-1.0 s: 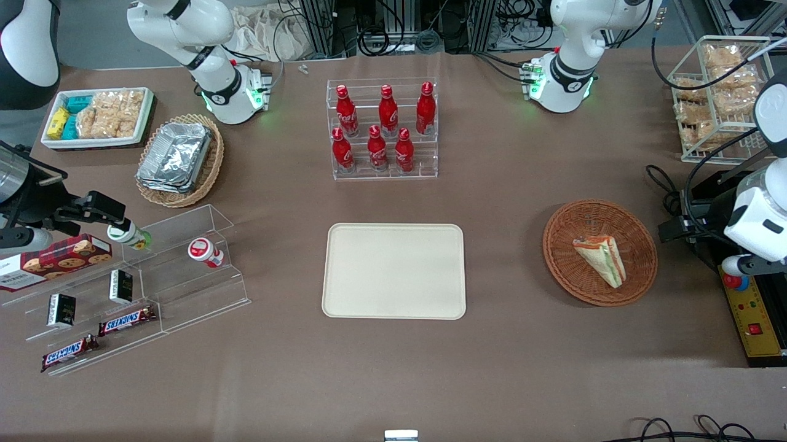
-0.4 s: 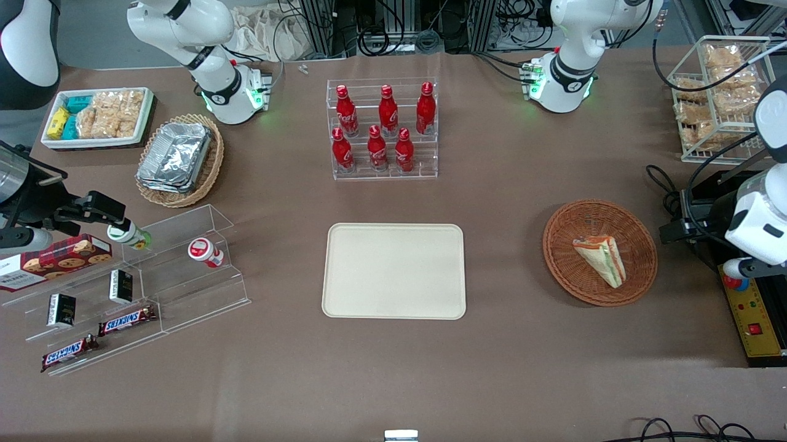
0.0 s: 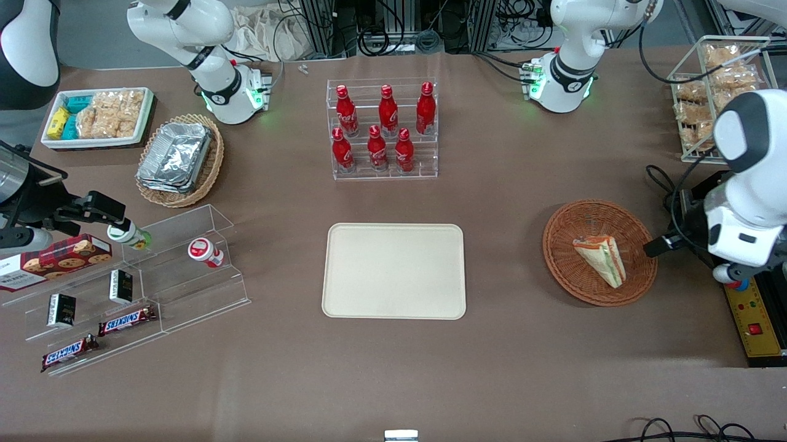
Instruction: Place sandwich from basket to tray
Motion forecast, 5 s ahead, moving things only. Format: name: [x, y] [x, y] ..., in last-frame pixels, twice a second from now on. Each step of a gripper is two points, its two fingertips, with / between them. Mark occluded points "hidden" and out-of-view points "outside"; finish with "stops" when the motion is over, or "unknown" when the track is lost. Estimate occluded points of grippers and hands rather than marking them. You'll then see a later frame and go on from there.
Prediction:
triangular sandwich: [603, 259] [603, 259] [603, 259] [603, 259] [603, 259] [604, 259] [611, 254] [633, 246] [565, 244] [491, 264] hidden
gripper: [649, 254]/[686, 238] [625, 244]/[654, 224] [607, 252]/[634, 234] [599, 257]/[625, 239] [596, 259]/[621, 240] [594, 257]/[609, 244] [600, 253]/[605, 249] [640, 237]/[646, 233] [563, 230]/[570, 228] [486, 260]/[492, 259] [452, 263]/[459, 262]

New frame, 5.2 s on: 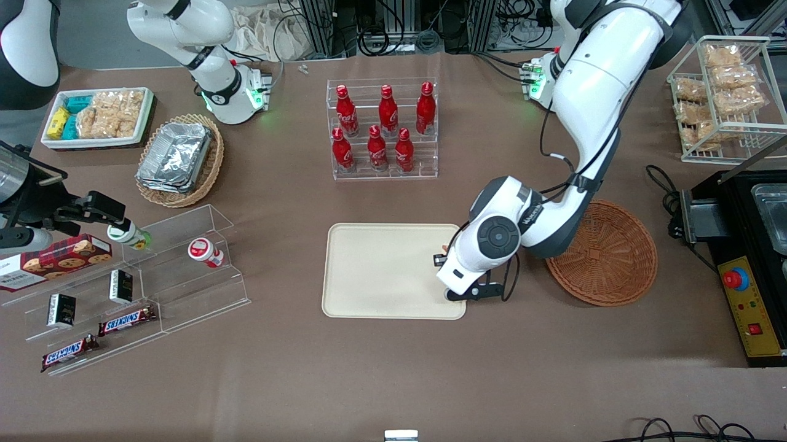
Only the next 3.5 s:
gripper: [451, 265]/[459, 264] [445, 266]/[455, 266] [433, 263]/[456, 263] [449, 282]/[484, 279] [550, 267]/[592, 258] [611, 242]/[654, 227] [610, 239]/[652, 223] [621, 231]/[666, 222]

